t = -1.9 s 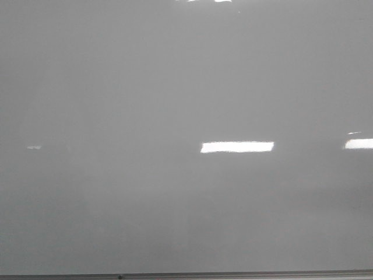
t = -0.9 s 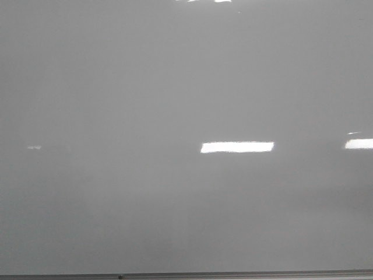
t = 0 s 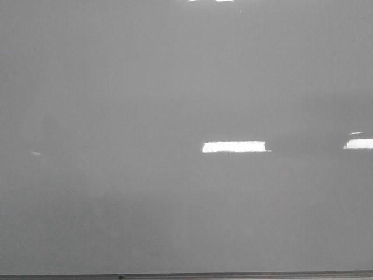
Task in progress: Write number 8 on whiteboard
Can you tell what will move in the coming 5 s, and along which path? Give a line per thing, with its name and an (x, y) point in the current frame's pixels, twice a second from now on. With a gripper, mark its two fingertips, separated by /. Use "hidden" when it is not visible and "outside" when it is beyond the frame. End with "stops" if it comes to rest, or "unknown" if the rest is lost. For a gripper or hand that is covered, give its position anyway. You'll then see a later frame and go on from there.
whiteboard marker with taped red piece: hidden hidden hidden hidden hidden hidden hidden (89, 34) (114, 35) (120, 34) (242, 44)
robot's left gripper: outside outside outside outside outside outside (0, 115)/(8, 117) (102, 95)/(105, 104) (141, 116)/(143, 129) (144, 112)/(148, 130) (61, 2)/(69, 12)
robot's right gripper: outside outside outside outside outside outside outside outside outside outside (258, 5)/(267, 3)

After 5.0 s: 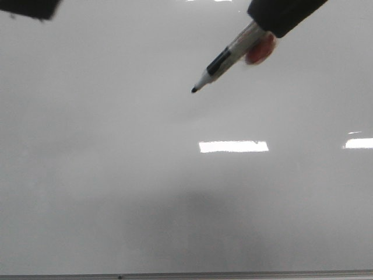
whiteboard marker with taped red piece: (243, 44) (190, 27) (141, 22) (130, 53) (155, 81) (123, 127) (122, 74) (131, 24) (99, 3) (83, 25) hidden
robot's left gripper: (67, 3)/(75, 15) outside outside outside outside outside outside outside outside outside outside
robot's right gripper: (255, 6)/(264, 4) outside outside (129, 45)/(139, 46) (185, 68)/(194, 70) (120, 102)/(131, 102) (140, 52)/(151, 54) outside/(154, 0) outside/(120, 1) outside outside

